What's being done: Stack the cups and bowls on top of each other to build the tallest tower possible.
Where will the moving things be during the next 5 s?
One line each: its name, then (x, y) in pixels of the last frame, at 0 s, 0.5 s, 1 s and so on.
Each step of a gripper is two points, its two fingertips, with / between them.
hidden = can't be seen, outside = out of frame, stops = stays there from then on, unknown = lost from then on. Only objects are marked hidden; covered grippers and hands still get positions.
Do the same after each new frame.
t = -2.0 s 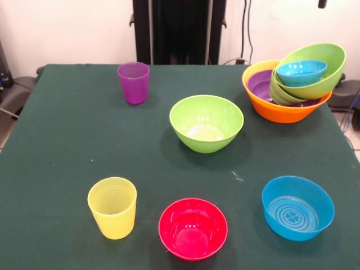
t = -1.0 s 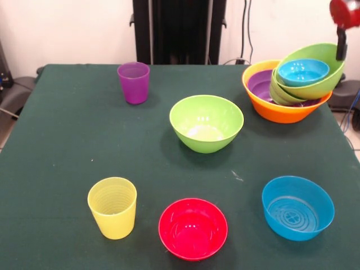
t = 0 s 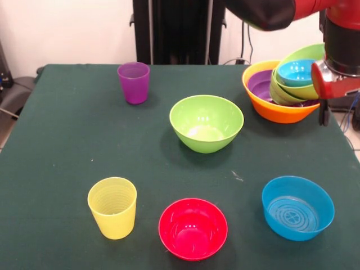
gripper: (359, 116)/(332, 122) outside/(341, 140) outside/(338, 167) (358, 178)/(330, 183) (353, 189)/(324, 194) (348, 197)/(320, 202) (345, 199)/(317, 203) (340, 201)/(313, 205) (340, 211)/(313, 214) (341, 199)/(315, 204) (347, 203)/(322, 208)

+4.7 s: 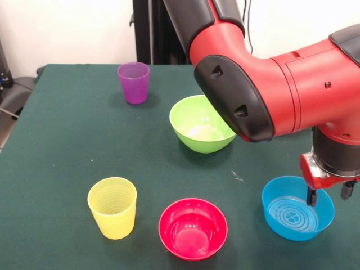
translucent blue bowl: (298, 208) (298, 208) (298, 208) (304, 212) (306, 216) (304, 217) stops
gripper: (343, 199)/(318, 204) (350, 207)/(325, 212) (351, 211)/(327, 217) (345, 217)/(345, 217) (349, 215)/(349, 215) (339, 214)/(339, 214) (339, 194)/(339, 194) (344, 177)/(344, 177) (325, 174)/(325, 174) (324, 178)/(299, 183) (327, 188)/(301, 193)

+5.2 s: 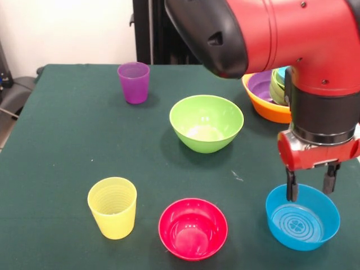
translucent blue bowl: (303, 217) (303, 217) (302, 217) (295, 215) stops
gripper: (326, 194)/(299, 199) (307, 203)/(282, 207) (301, 205)/(278, 209) (295, 206)/(272, 210) (297, 200)/(274, 205) (304, 185)/(281, 190) (307, 174)/(283, 179) (304, 172)/(280, 177) (288, 175)/(264, 179) (283, 176)/(259, 180) (282, 182)/(259, 186)

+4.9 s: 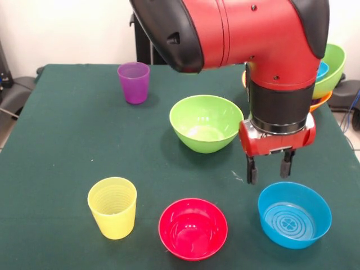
translucent blue bowl: (294, 215) (294, 215) (302, 216) (308, 210) (318, 176) (328, 110) (279, 72) (221, 47) (166, 16) (146, 0) (173, 0)
gripper: (282, 177)/(259, 181) (282, 199)/(260, 204) (279, 214)/(263, 217) (280, 225)/(280, 225) (287, 198)/(287, 198) (300, 122)/(300, 122) (252, 74)/(252, 74) (191, 59)/(191, 59) (140, 20)/(140, 20) outside outside

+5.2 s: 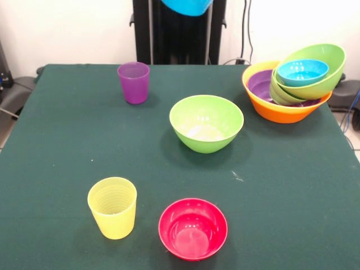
translucent blue bowl: (187, 0) (200, 0) (218, 0) (239, 17) (264, 29) (299, 39) (317, 48) (305, 61) (289, 81) stops
gripper: outside outside (195, 2)/(195, 2) (218, 20)/(218, 20) (239, 34)/(239, 34) (274, 45)/(274, 45) (293, 54)/(293, 54) (284, 62)/(282, 62) (284, 66)/(265, 64) (286, 63)/(267, 60) (282, 62)/(264, 60)

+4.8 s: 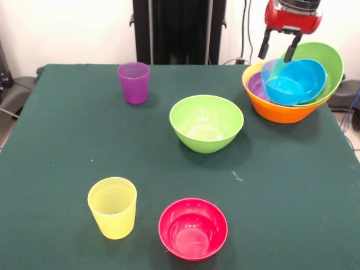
gripper: (285, 62)/(267, 59) (269, 69)/(250, 66) (256, 87)/(236, 83) (265, 102)/(244, 98) (269, 110)/(249, 107) (270, 115)/(250, 112) (270, 116)/(250, 113) (269, 115)/(249, 112) (263, 116)/(242, 113) (251, 120)/(231, 117) (244, 134)/(224, 132)

